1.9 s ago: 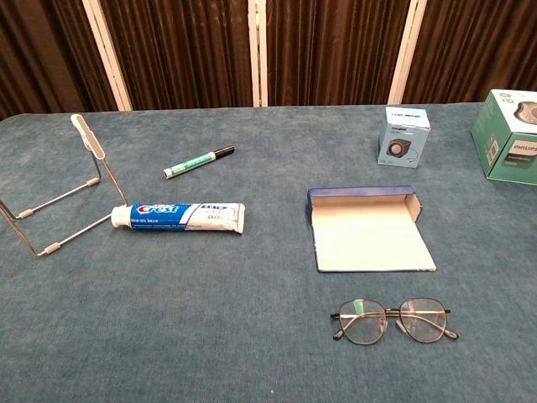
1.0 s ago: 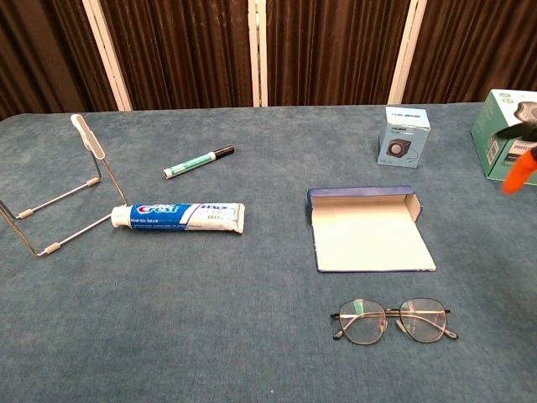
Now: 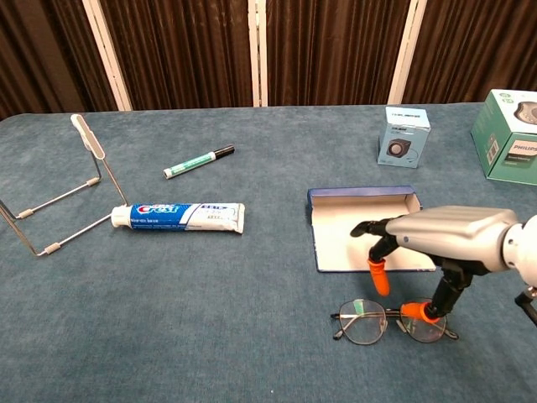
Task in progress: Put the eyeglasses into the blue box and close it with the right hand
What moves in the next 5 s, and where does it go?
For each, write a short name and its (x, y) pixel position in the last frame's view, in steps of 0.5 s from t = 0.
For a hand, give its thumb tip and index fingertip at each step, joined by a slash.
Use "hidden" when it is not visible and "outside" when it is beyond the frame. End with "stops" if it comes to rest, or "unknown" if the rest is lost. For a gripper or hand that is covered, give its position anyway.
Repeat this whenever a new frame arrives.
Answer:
black wire eyeglasses: (394, 321) (394, 321) (394, 320) (391, 309) (376, 255) (366, 221) (364, 204) (363, 213) (363, 214) (364, 212) (366, 210)
right robot hand: (402, 310)/(384, 295) (397, 318)/(382, 303) (397, 324)/(387, 311) (389, 308)/(389, 302) (377, 255)/(378, 250) (362, 218)/(363, 215) (358, 201)/(362, 198) (361, 207)/(334, 156) (362, 224)/(324, 154) (361, 215)/(328, 147) (361, 205)/(332, 138)

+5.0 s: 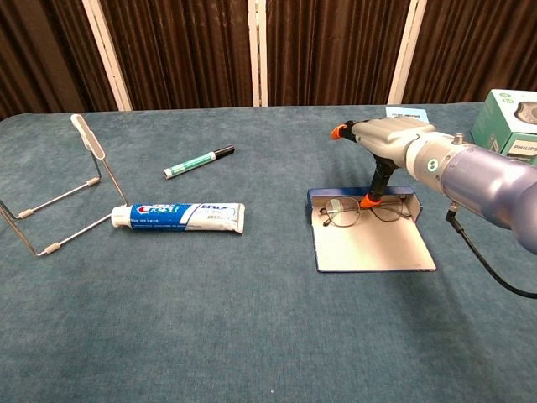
black wire eyeglasses: (366, 210) (366, 210) (366, 210) (366, 210) (366, 210) (364, 208) (359, 201) (353, 191) (357, 198) (377, 232) (383, 261)
blue glasses box: (368, 228) (368, 228) (368, 228) (368, 228) (368, 228) (367, 226) (361, 214) (354, 195) (358, 201) (379, 231) (387, 261)
right robot hand: (361, 205)/(331, 138) (365, 220)/(321, 144) (385, 256)/(349, 211) (386, 271)/(353, 233) (384, 275)/(354, 238) (383, 272)/(356, 238) (378, 251)/(359, 228) (370, 215)/(356, 203) (380, 218)/(372, 209) (411, 232)/(402, 224) (424, 254)/(415, 246)

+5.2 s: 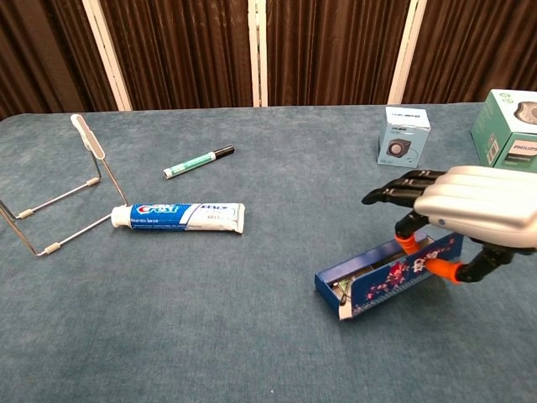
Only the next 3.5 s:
black wire eyeglasses: (383, 270) (368, 277) hidden hidden hidden hidden hidden hidden
blue glasses box: (387, 272) (369, 276) (360, 277) stops
right robot hand: (425, 264)/(415, 256) (400, 262)/(387, 253) (360, 250)/(304, 194) (378, 235)/(301, 150) (409, 300)/(319, 229) (386, 299)/(320, 245) (383, 292)/(326, 245) (394, 296)/(312, 226)

